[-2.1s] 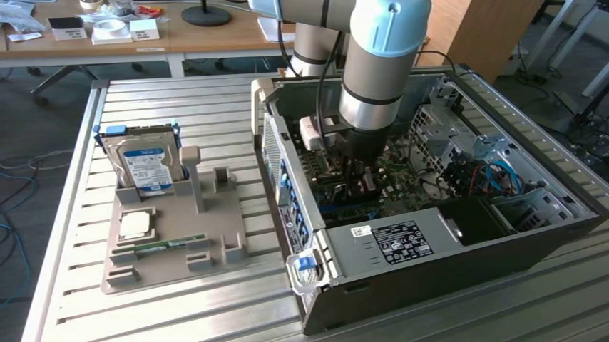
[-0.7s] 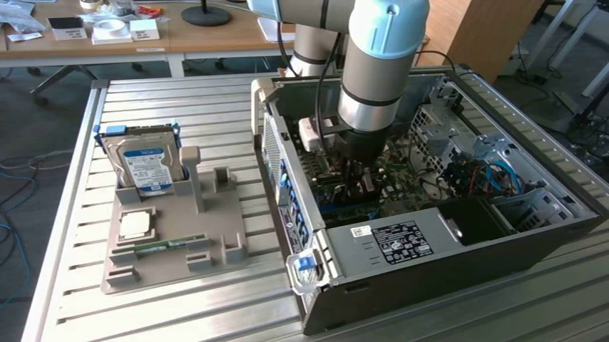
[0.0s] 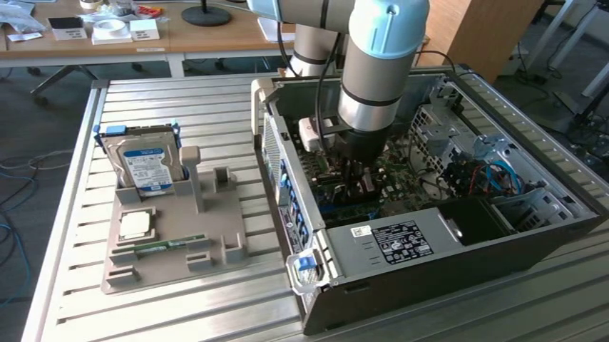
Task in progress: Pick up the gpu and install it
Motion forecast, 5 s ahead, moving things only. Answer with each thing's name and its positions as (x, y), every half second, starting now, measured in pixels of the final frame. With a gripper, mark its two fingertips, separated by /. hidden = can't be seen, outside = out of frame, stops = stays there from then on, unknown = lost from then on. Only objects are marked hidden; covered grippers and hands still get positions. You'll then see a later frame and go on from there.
gripper: (345, 190)/(348, 198) (344, 190)/(348, 198) (343, 187)/(349, 201) (344, 186)/(349, 200) (344, 184)/(350, 197) (345, 180)/(351, 194) (347, 176)/(353, 190) (349, 172)/(355, 186) stops

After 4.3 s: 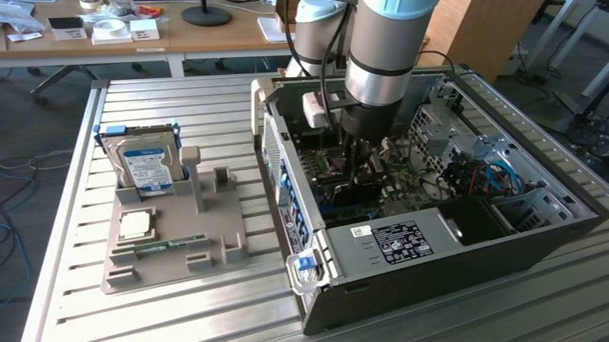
gripper: (349, 172)/(355, 186) (349, 171)/(355, 185) (350, 170)/(357, 184) (352, 169)/(358, 183) (352, 168)/(359, 182) (353, 167)/(359, 181) (353, 166)/(359, 180) (354, 164)/(360, 178) stops

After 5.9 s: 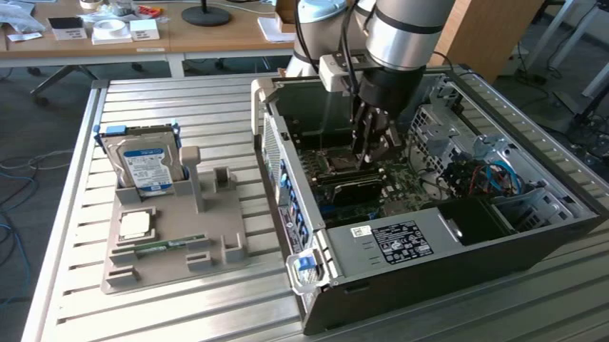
gripper: (357, 152)/(364, 166) (357, 151)/(364, 165) (357, 151)/(364, 165) (357, 151)/(364, 165) (359, 155)/(363, 162) (361, 158)/(361, 158) (361, 158)/(361, 159) (359, 162)/(359, 163) stops

